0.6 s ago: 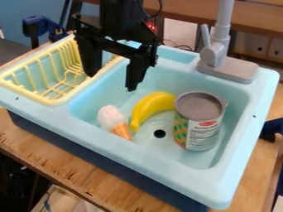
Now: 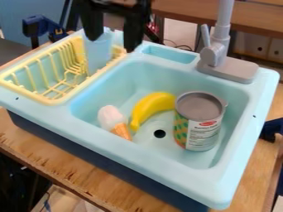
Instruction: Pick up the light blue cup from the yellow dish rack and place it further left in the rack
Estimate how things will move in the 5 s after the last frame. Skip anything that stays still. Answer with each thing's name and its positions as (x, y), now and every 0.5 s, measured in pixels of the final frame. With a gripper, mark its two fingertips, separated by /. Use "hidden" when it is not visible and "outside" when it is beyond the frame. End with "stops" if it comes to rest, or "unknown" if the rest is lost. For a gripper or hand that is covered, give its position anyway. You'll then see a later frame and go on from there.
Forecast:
light blue cup: (98, 52) (98, 52) (98, 52) (98, 52) (98, 52) (88, 44) (78, 35) (67, 32) (56, 31) (61, 31) (68, 34)
black robot gripper: (93, 40)/(129, 52) (93, 39)/(126, 51) (93, 38)/(123, 50) (94, 40)/(121, 48) (97, 45)/(119, 50) (90, 37)/(105, 41) (83, 30)/(92, 33) (75, 27)/(80, 30) (65, 27)/(70, 31) (70, 27)/(76, 30) (77, 29)/(83, 33)

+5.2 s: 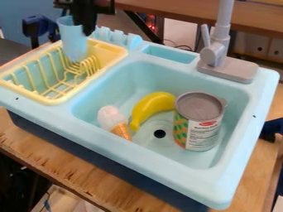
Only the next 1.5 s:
light blue cup: (73, 38) (73, 47) (71, 50) (70, 50)
black robot gripper: (82, 32)/(87, 36) (82, 42)/(87, 46) (74, 44)/(87, 48) (60, 22)/(89, 26)

